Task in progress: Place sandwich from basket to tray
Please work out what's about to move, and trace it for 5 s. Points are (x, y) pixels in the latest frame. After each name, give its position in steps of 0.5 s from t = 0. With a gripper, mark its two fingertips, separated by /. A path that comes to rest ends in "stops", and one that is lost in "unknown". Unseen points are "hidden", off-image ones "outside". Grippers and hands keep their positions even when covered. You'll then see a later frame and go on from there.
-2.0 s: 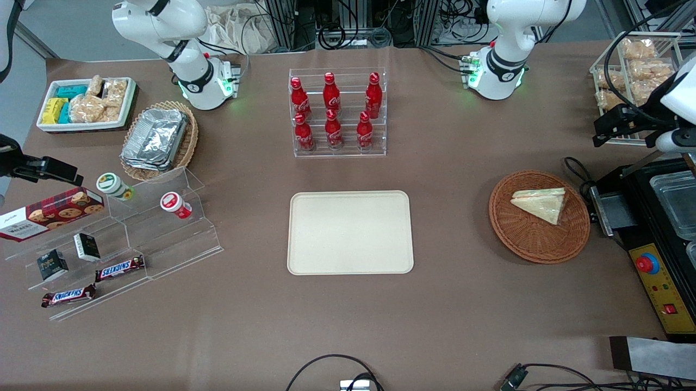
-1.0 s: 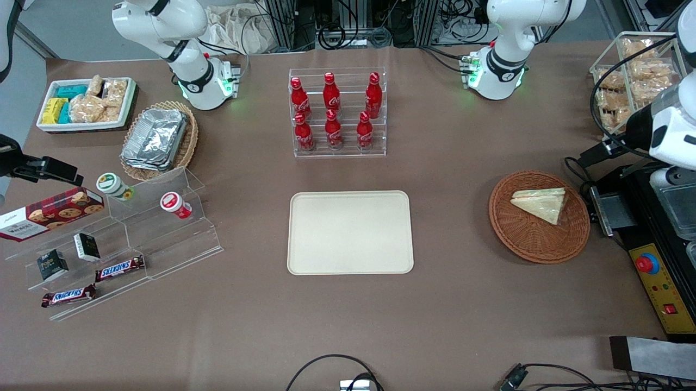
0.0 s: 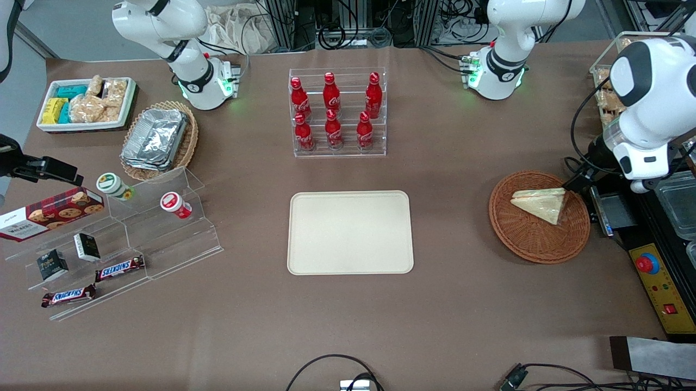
wrapped triangular sandwich: (542, 203) (542, 203) (542, 203) (542, 203) (542, 203) (542, 202) (541, 199) (531, 193) (515, 192) (497, 191) (465, 193)
gripper: (566, 187)/(583, 162) (566, 192)/(578, 166) (557, 201)/(566, 176) (552, 204)/(560, 181) (550, 207)/(557, 184) (548, 203)/(552, 192) (550, 198)/(552, 192) (541, 192)/(545, 188) (522, 190)/(527, 187) (503, 188)/(510, 185) (465, 187)/(473, 186)

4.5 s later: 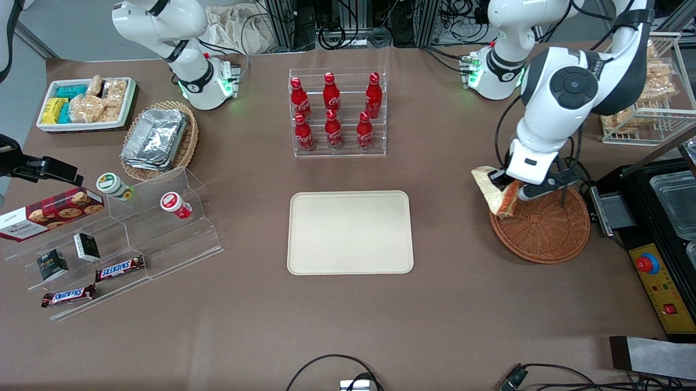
wrapped triangular sandwich: (496, 191) (462, 194) (433, 196) (415, 199) (400, 205) (392, 211) (390, 215) (389, 218) (389, 218) (389, 218) hidden
gripper: (501, 188)/(508, 185) (462, 187)/(470, 186) (433, 186)/(443, 185) (417, 188)/(427, 188) (399, 197)/(409, 197) (389, 205)/(399, 205) (390, 212)/(400, 212) (386, 217)/(396, 216) (385, 217)/(395, 217) (378, 222)/(401, 221) (391, 234)/(416, 230)

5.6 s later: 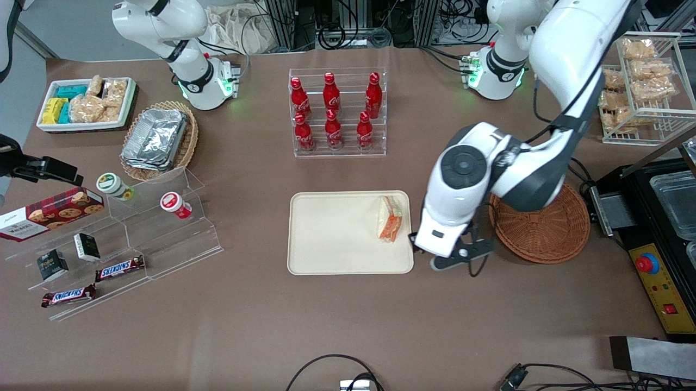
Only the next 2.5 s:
gripper: (423, 250)/(449, 241) (452, 251)/(479, 239) (502, 241)/(531, 230) (541, 224)/(572, 216) (574, 194)/(608, 188) (595, 168)/(636, 163)

